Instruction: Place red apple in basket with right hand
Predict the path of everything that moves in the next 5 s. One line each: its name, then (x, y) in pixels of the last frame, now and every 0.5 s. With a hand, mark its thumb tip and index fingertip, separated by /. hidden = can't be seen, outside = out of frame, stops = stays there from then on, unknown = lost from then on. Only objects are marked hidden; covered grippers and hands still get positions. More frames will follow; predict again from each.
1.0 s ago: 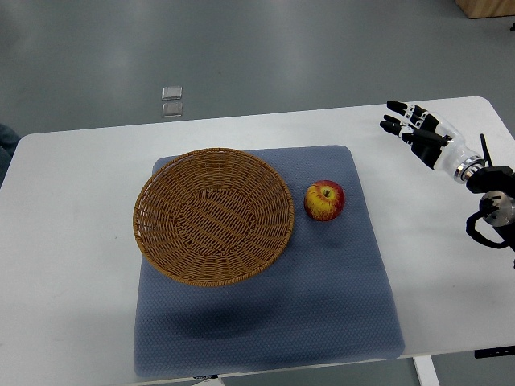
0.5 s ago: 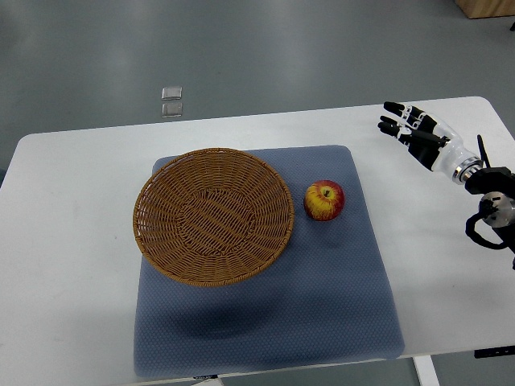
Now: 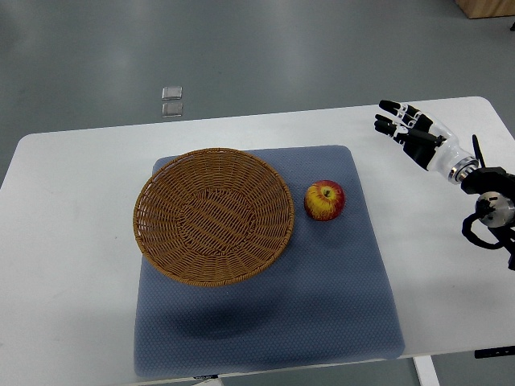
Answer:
red apple: (324, 200) (324, 200) (324, 200) (324, 200) (324, 200) (324, 200) (326, 200) (324, 191) (281, 172) (207, 213) (204, 224)
white and black robot hand: (396, 138)/(375, 125) (397, 140)/(377, 128) (397, 143)/(376, 132) (361, 172)/(336, 161) (319, 203)/(303, 171) (322, 217)/(303, 186) (324, 218)/(307, 189) (319, 204)/(306, 178) (277, 186)/(261, 159) (209, 231)/(185, 205) (223, 236)/(193, 206)

